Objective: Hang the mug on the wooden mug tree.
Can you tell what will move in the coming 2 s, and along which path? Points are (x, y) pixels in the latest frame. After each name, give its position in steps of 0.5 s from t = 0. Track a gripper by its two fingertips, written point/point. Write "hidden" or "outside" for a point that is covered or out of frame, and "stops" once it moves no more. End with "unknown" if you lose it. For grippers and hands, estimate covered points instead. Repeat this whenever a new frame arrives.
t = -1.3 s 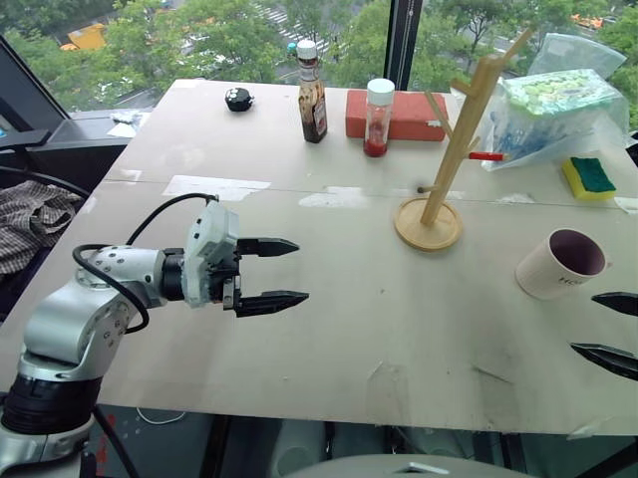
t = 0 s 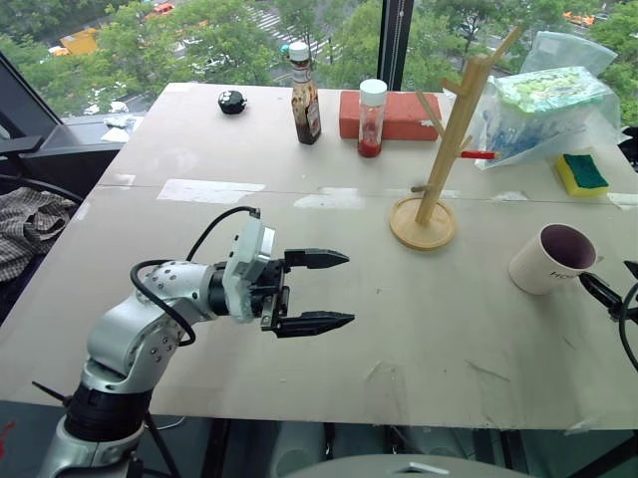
pale pink mug: (553, 259) (535, 240) (514, 217) (488, 198) (458, 193)
left gripper: (349, 259)/(355, 317) (335, 247)/(344, 304) (323, 233)/(334, 290) (308, 226)/(325, 283) (294, 232)/(317, 288)
right gripper: (624, 262)/(579, 275) (591, 228)/(560, 243) (555, 193)/(538, 207) (518, 169)/(510, 181) (484, 168)/(478, 177)

